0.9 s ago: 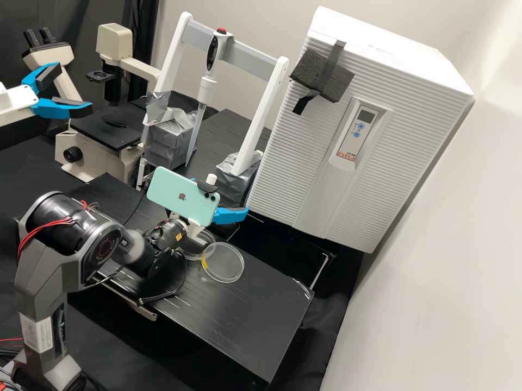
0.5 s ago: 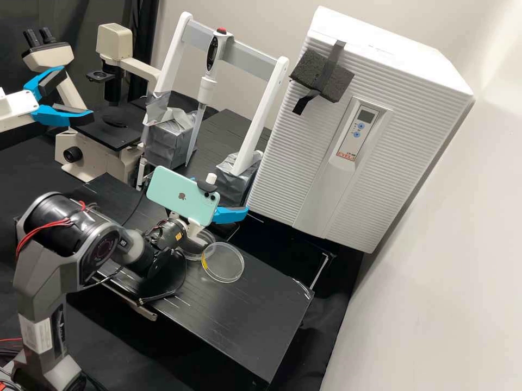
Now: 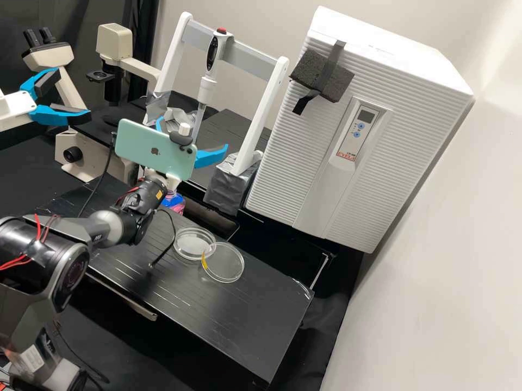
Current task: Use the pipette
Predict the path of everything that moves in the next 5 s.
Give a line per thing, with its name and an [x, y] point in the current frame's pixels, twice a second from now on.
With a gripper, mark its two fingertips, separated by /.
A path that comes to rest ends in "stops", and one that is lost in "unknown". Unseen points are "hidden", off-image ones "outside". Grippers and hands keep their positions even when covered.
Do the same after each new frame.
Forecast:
white pipette with red button: [206, 92] [206, 92] [206, 92] [206, 92] [206, 92] [208, 93] [209, 93] [208, 94] [206, 89] [213, 82] [208, 90]
robot's left gripper: [77, 114]/[49, 75] [80, 122]/[52, 83] [81, 123]/[53, 83] [81, 123]/[53, 84] [81, 122]/[52, 84] [81, 122]/[52, 84] [81, 122]/[52, 84] [81, 121]/[51, 83] [80, 119]/[49, 83] [85, 126]/[54, 90] [100, 157]/[71, 117]
robot's right gripper: [225, 148]/[162, 120] [240, 107]/[179, 80] [224, 89]/[206, 82] [228, 87]/[210, 79] [228, 84]/[210, 77] [226, 88]/[208, 81] [224, 89]/[207, 82] [222, 88]/[204, 81] [223, 82]/[205, 74] [233, 79]/[215, 67] [212, 99]/[193, 87]

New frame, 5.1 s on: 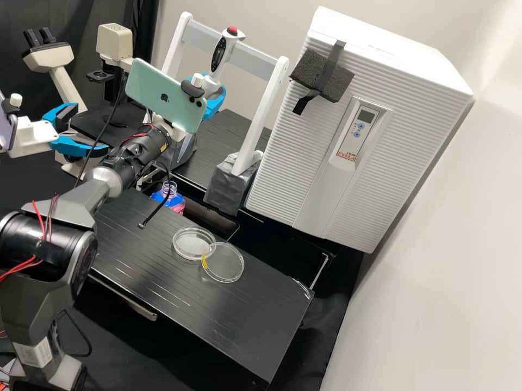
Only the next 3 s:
white pipette with red button: [206, 93] [195, 109] [194, 117] [190, 127] [189, 131] [187, 136] [186, 140]
robot's left gripper: [97, 149]/[68, 109] [106, 172]/[80, 130] [111, 189]/[87, 147] [112, 187]/[89, 146] [114, 193]/[93, 151] [114, 193]/[94, 153] [114, 196]/[96, 156]
robot's right gripper: [221, 91]/[203, 78] [209, 107]/[191, 96] [209, 114]/[192, 104] [202, 125]/[185, 116] [200, 131]/[183, 122] [200, 139]/[183, 129] [202, 130]/[185, 120]

